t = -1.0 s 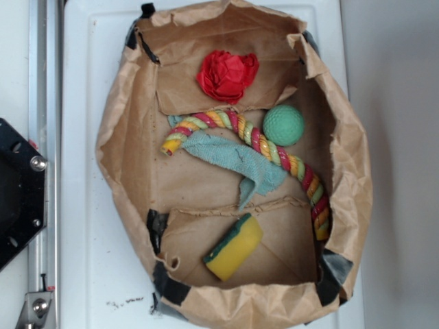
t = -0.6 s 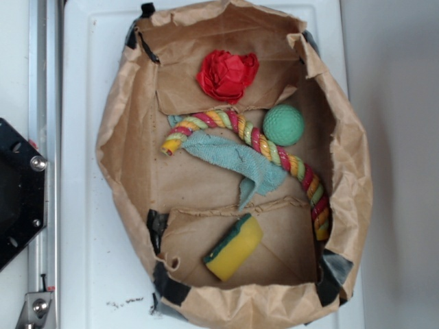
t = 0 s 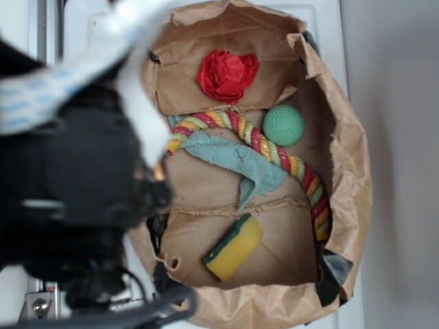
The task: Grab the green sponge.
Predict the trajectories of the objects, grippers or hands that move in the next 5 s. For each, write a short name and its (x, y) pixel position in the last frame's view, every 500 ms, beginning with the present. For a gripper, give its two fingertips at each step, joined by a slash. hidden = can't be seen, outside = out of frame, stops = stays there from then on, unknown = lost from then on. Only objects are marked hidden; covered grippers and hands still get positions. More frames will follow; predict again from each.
black robot gripper: (103, 154)/(103, 223) (200, 151)/(200, 217) (219, 151)/(219, 216) (204, 146)/(204, 212) (195, 144)/(198, 209) (210, 152)/(218, 211) (216, 161)/(225, 219) (218, 159)/(240, 214) (213, 168)/(240, 219) (210, 182)/(243, 230) (208, 206)/(244, 252)

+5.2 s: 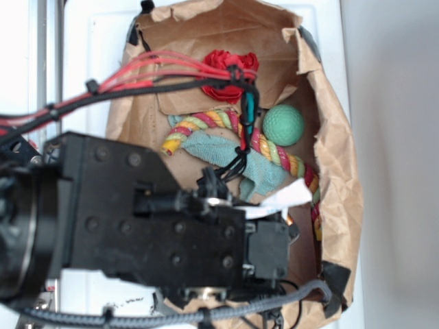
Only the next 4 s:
yellow and green sponge: hidden hidden (233, 247) (233, 247) (229, 248) (221, 247) (225, 242) hidden (219, 160)
black robot gripper: (208, 216)/(244, 262) (212, 220)/(247, 264) (215, 224)/(249, 264) (221, 230)/(246, 263) (224, 233)/(237, 263) (221, 229)/(227, 264) (225, 204)/(226, 244) (219, 159)/(220, 202) (222, 136)/(222, 184)

